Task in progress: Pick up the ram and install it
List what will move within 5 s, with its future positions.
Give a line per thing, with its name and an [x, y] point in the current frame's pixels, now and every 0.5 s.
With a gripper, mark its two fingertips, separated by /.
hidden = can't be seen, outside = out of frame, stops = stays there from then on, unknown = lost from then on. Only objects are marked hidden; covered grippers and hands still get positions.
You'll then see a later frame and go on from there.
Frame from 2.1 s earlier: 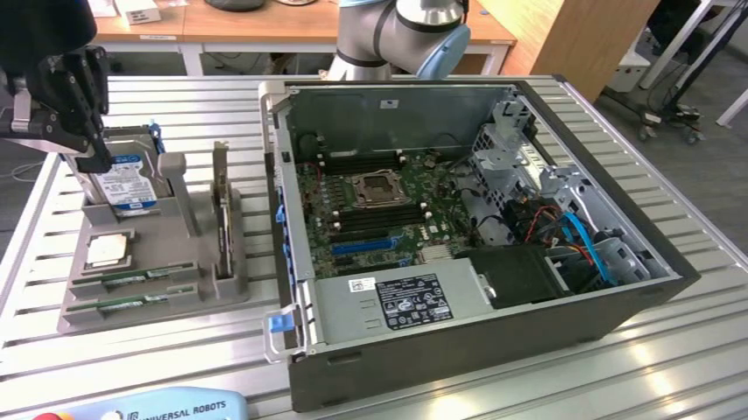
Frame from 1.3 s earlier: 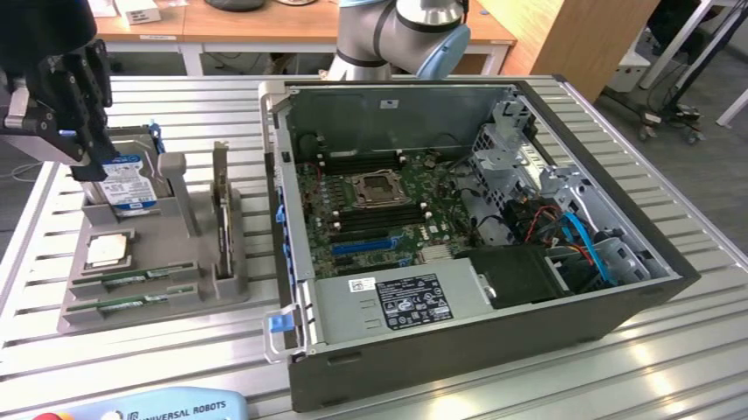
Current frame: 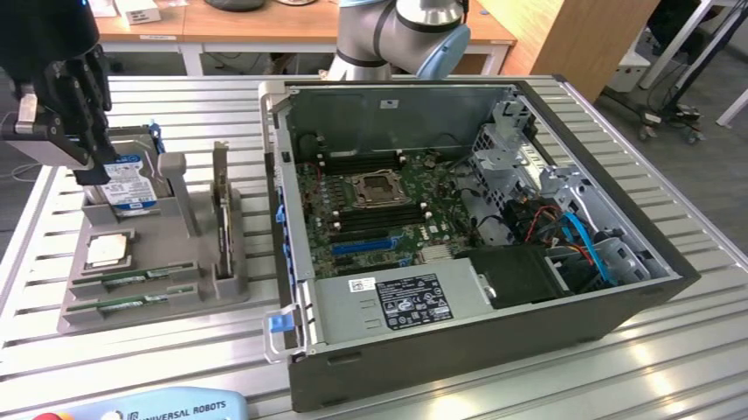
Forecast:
gripper: [104, 163]/[96, 181] [105, 164]/[97, 183] [107, 169]/[100, 187] [109, 173]/[102, 192] [111, 177]/[104, 195] [113, 181]/[106, 200] [115, 184]/[108, 203] [116, 187]/[110, 206] [118, 191]/[112, 210] [120, 194]/[113, 213] [122, 198]/[116, 217]

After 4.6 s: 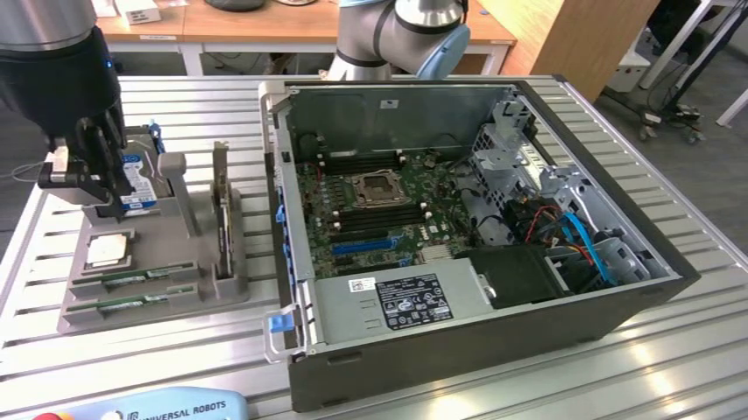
gripper: [120, 195]/[114, 213] [122, 199]/[116, 218] [125, 204]/[119, 223] [127, 208]/[121, 227] [129, 212]/[124, 231] [129, 215]/[124, 234] stops

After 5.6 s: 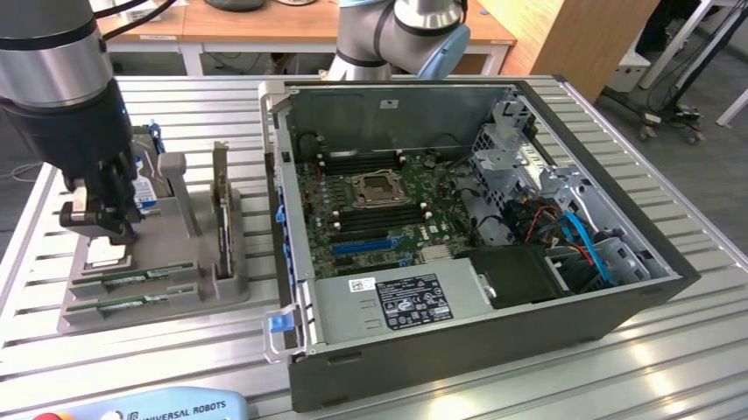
gripper: [130, 223]/[125, 242] [130, 226]/[125, 245] [129, 230]/[124, 249] [128, 234]/[123, 254] [128, 235]/[123, 255] [129, 236]/[124, 256] [130, 239]/[125, 259] [132, 243]/[128, 263] [135, 248]/[130, 268] [137, 252]/[133, 272] [139, 256]/[135, 276]

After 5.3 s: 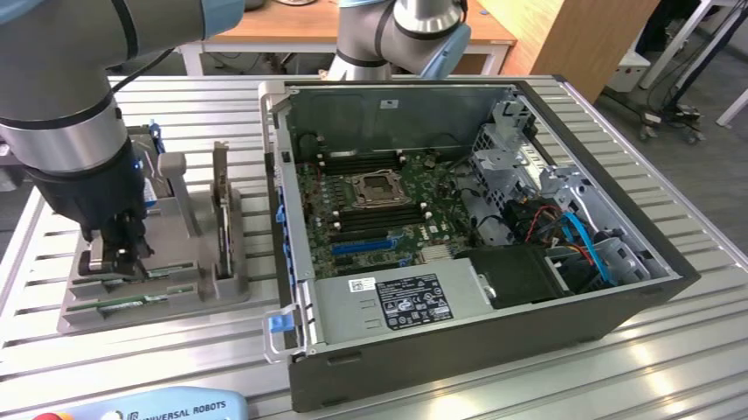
gripper: [140, 258]/[136, 278] [141, 260]/[137, 279] [141, 263]/[137, 283] [140, 268]/[136, 288] [140, 268]/[136, 288] [141, 270]/[137, 290] [143, 273]/[138, 292] [144, 276]/[140, 295] stops

